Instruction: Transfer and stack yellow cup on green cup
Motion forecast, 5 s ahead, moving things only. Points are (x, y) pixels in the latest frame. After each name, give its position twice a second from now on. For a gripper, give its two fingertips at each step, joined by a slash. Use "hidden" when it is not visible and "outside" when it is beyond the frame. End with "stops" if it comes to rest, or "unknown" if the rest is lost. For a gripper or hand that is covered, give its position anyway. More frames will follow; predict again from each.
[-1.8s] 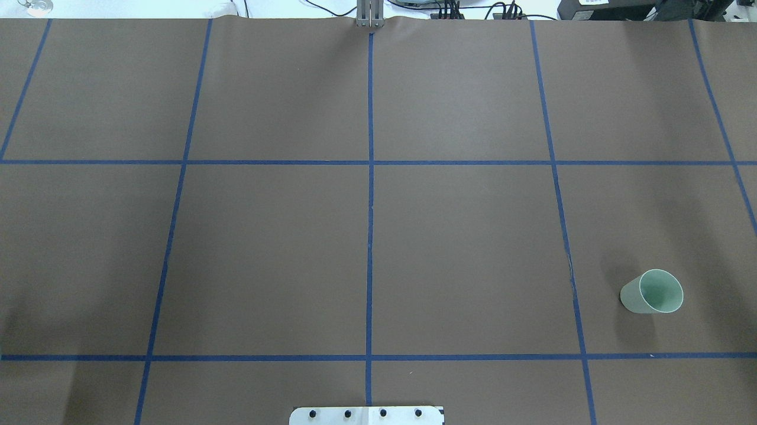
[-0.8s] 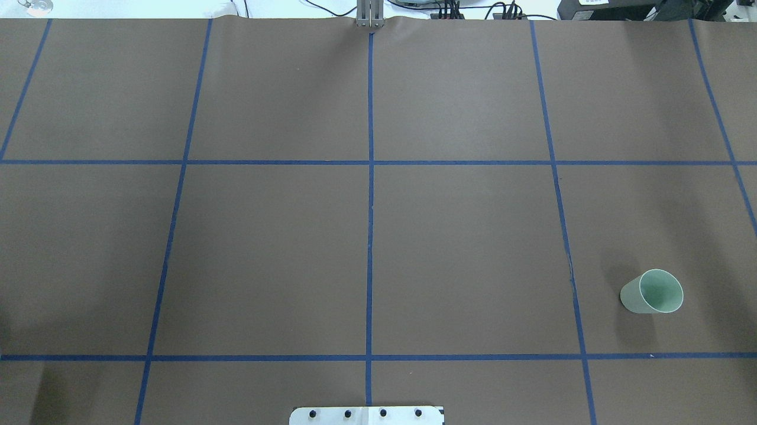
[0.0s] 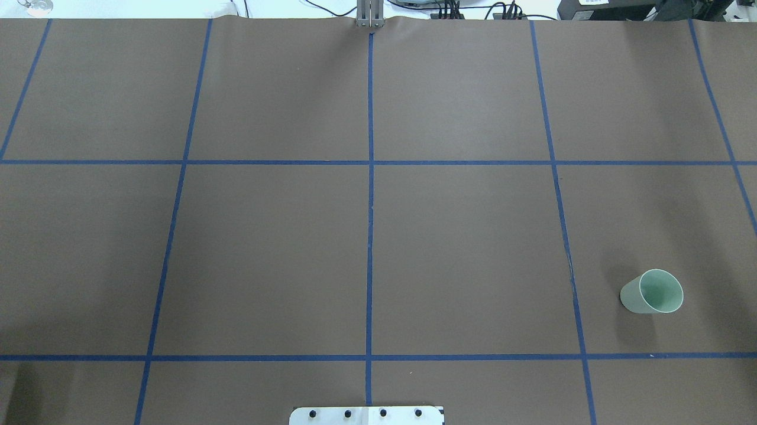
yellow cup: hidden hidden hidden hidden hidden (1, 50) (61, 39) (83, 72) (112, 123) (135, 148) (203, 192)
robot's left gripper: outside outside outside outside outside outside (53, 40)/(87, 26) (87, 74)/(112, 70) (118, 121)/(136, 126) (142, 143)/(159, 153) (202, 184)/(221, 195)
robot's right gripper: outside outside outside outside outside outside (738, 161)/outside (716, 154)/(754, 148) (614, 131)/(655, 131) (485, 139)/(526, 140) (372, 159)/(414, 164)

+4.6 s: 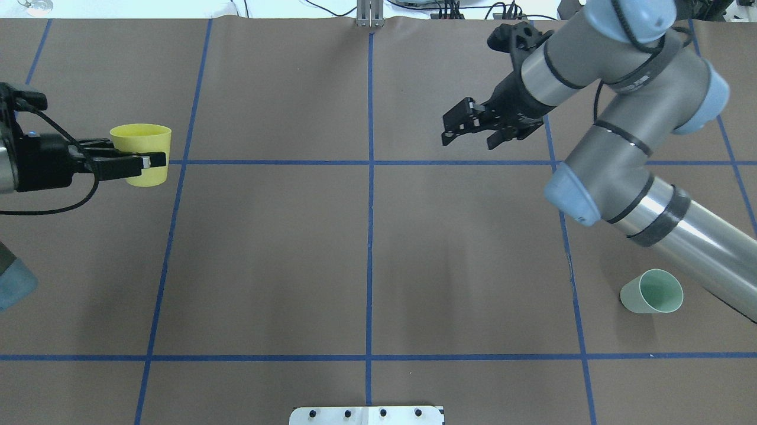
yellow cup: (142, 153) (224, 205) (276, 240) (290, 248) (304, 257) (307, 259) (307, 259) (307, 259) (309, 259) stops
robot's left gripper: (150, 149)/(167, 159) (230, 200)/(250, 213) (276, 231)/(297, 247) (296, 245)/(317, 261) (305, 250)/(326, 267) (306, 250)/(327, 268) (307, 250)/(327, 268) (307, 251)/(327, 268) stops
robot's right gripper: (446, 143)/(488, 146) (355, 169)/(399, 174) (332, 192)/(377, 194) (301, 192)/(350, 198) (279, 201)/(330, 207) (292, 206)/(340, 211) (306, 213)/(349, 217) (315, 225)/(358, 228) (316, 235)/(359, 238) (316, 247)/(359, 248) (319, 253)/(356, 254)

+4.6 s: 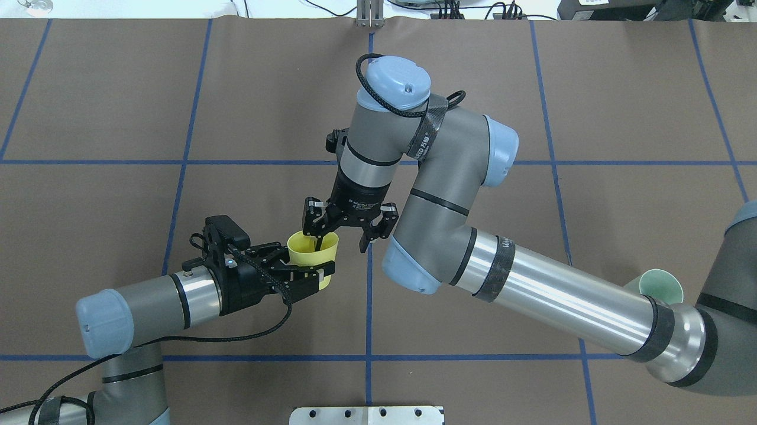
yellow cup: (313, 259) (314, 259) (315, 259) (317, 259) (319, 259) (322, 259) (326, 261) (331, 263) (384, 206) (439, 146) (514, 117)
robot's left gripper: (312, 249)/(332, 266) (313, 249)/(333, 266) (314, 249)/(335, 266) (316, 248)/(337, 265) (317, 248)/(338, 265) (318, 249)/(339, 266) (315, 248)/(339, 267) (311, 247)/(339, 270) (304, 243)/(332, 266) (255, 212)/(284, 231) (157, 141)/(193, 151)
robot's right gripper: (317, 249)/(359, 251) (321, 254)/(353, 255) (323, 254)/(350, 255) (326, 256)/(347, 257) (333, 257)/(347, 258) (335, 259)/(344, 259) (341, 261)/(345, 261) (347, 262)/(349, 262) (381, 223)/(384, 223) (449, 146)/(451, 145) (527, 101)/(530, 101)

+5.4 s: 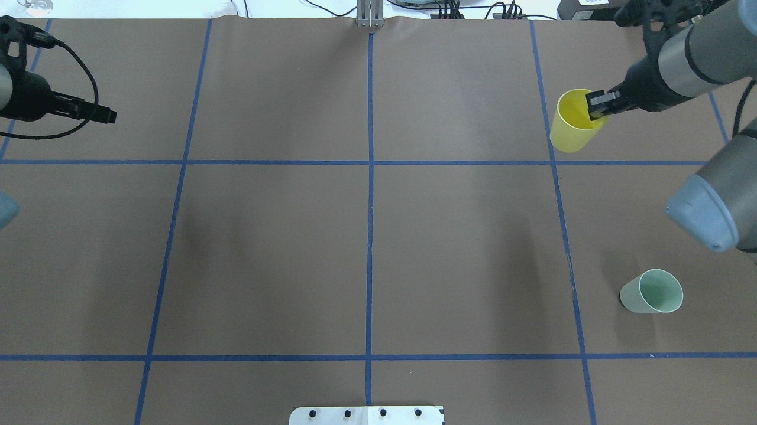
yellow cup: (577, 120) (646, 183) (666, 239) (668, 259) (668, 267) (672, 269) (663, 296) (660, 287) stops
robot's left gripper: (73, 106)/(115, 118) outside/(45, 102) outside/(37, 102) outside/(36, 103) outside/(36, 102) outside/(36, 102) outside/(35, 100) outside outside outside outside
robot's right gripper: (589, 118)/(591, 117) (662, 179)/(665, 178) (679, 233)/(681, 233) (680, 255)/(682, 254) (679, 263)/(681, 262) (682, 265)/(685, 264) (673, 267)/(694, 264) (667, 255)/(716, 248) (664, 214)/(713, 210) (708, 153)/outside outside

